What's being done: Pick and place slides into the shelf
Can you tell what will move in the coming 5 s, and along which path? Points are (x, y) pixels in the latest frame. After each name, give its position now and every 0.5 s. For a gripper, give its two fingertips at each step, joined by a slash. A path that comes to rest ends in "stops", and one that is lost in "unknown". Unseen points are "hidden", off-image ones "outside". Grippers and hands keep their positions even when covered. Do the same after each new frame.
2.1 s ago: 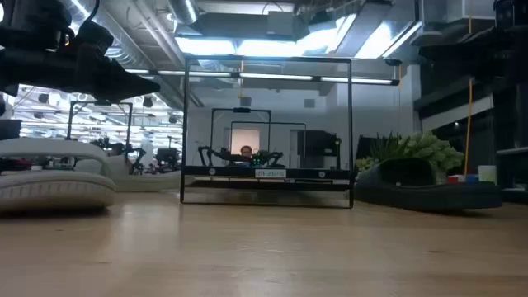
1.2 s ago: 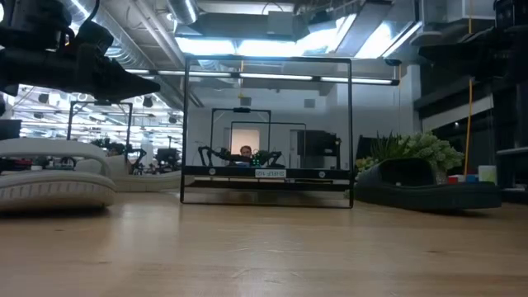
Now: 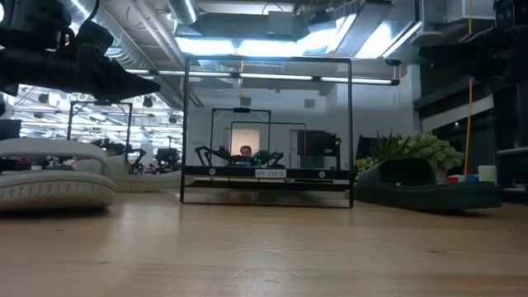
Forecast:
robot's left gripper: (161, 90)/(161, 90) (161, 90)/(161, 90) (161, 90)/(161, 90) (161, 90)/(161, 90) (161, 90)/(161, 90) (160, 89)/(160, 89) (146, 75)/(146, 75) (154, 75)/(154, 75) (151, 73)/(151, 73) (149, 80)/(149, 80) (152, 76)/(152, 76)
robot's right gripper: (422, 53)/(422, 54) (422, 53)/(422, 54) (422, 54)/(422, 54) (422, 54)/(422, 54) (422, 53)/(422, 53) (423, 53)/(422, 54) (422, 59)/(421, 59) (421, 70)/(421, 71) (421, 67)/(421, 67) (421, 69)/(421, 70) (419, 59)/(419, 60)

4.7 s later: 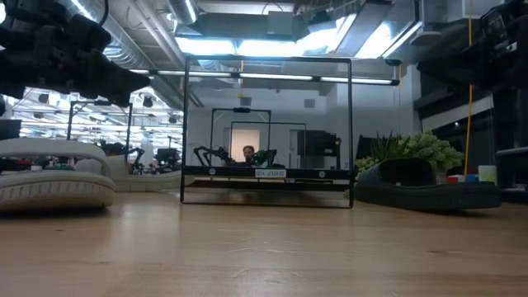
robot's left gripper: (149, 84)/(149, 84) (154, 60)/(154, 60) (158, 72)/(158, 72) (161, 73)/(161, 73) (144, 66)/(148, 59) (120, 71)/(129, 61) (98, 93)/(110, 89) (86, 120)/(101, 119) (66, 143)/(83, 143) (70, 163)/(87, 161) (71, 163)/(88, 161)
robot's right gripper: (421, 68)/(420, 68) (416, 57)/(415, 57) stops

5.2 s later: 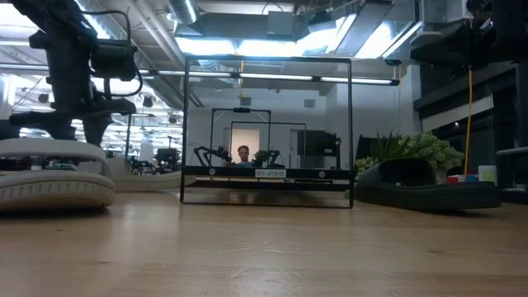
white slide sandal: (137, 178) (148, 179) (158, 179) (169, 179) (169, 179) (169, 179) (169, 179) (169, 179) (169, 179) (171, 179) (175, 179)
black metal frame shelf: (267, 134) (267, 134) (277, 134) (290, 134) (290, 134) (290, 134) (290, 134) (290, 134) (290, 134) (292, 134) (295, 134)
robot's left gripper: (78, 163)/(94, 161) (97, 171)/(111, 168) (121, 166)/(134, 162) (118, 166)/(131, 162) (126, 164)/(138, 159) (129, 161)/(140, 156) (129, 166)/(138, 159) (130, 169)/(139, 161) (132, 167)/(140, 158) (135, 177)/(142, 167) (138, 175)/(145, 165)

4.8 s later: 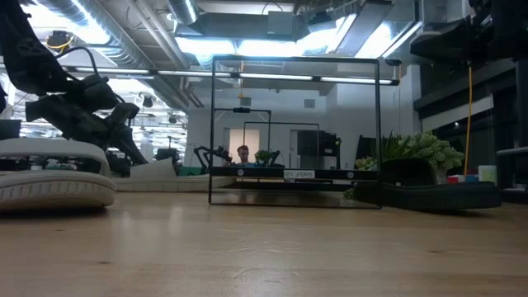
white slide sandal: (175, 179) (175, 179) (173, 176) (169, 169) (180, 119) (194, 85) (214, 83) (236, 83) (265, 90) (280, 98) (284, 110)
robot's left gripper: (138, 175)/(145, 165) (143, 169)/(147, 162) (144, 166)/(144, 165) (146, 149)/(146, 149) (160, 93)/(160, 93) (174, 65)/(174, 65) (184, 63)/(184, 63) (208, 62)/(208, 62) (239, 61)/(239, 61) (246, 67)/(246, 67) (252, 84)/(252, 84)

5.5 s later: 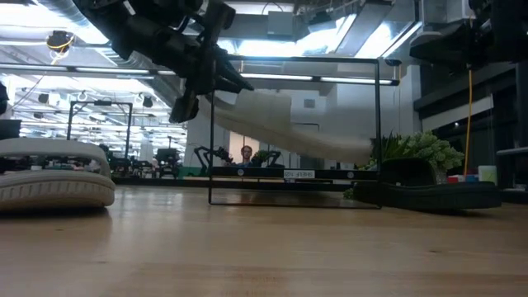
white slide sandal: (285, 129) (289, 139) (288, 139) (285, 142) (282, 145) (281, 148) stops
robot's left gripper: (251, 94)/(251, 94) (252, 105)/(252, 105) (251, 102)/(251, 102) (241, 112)/(241, 112) (239, 118)/(241, 115) (235, 125)/(241, 116) (230, 131)/(240, 118) (231, 127)/(240, 113) (226, 132)/(236, 119) (219, 132)/(229, 119) (212, 92)/(219, 79)

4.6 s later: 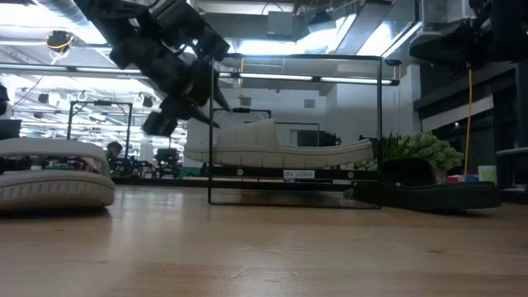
white slide sandal: (50, 177) (50, 177) (50, 177) (50, 177) (50, 177) (50, 177) (52, 177) (54, 177) (48, 171) (55, 162) (83, 150)
robot's left gripper: (220, 125)/(229, 112) (209, 89)/(214, 76) (169, 98)/(172, 83) (134, 104)/(134, 88) (92, 116)/(91, 103) (81, 127)/(82, 116) (61, 142)/(61, 131) (43, 155)/(41, 143) (44, 149)/(44, 147) (69, 118)/(69, 118) (92, 116)/(92, 116)

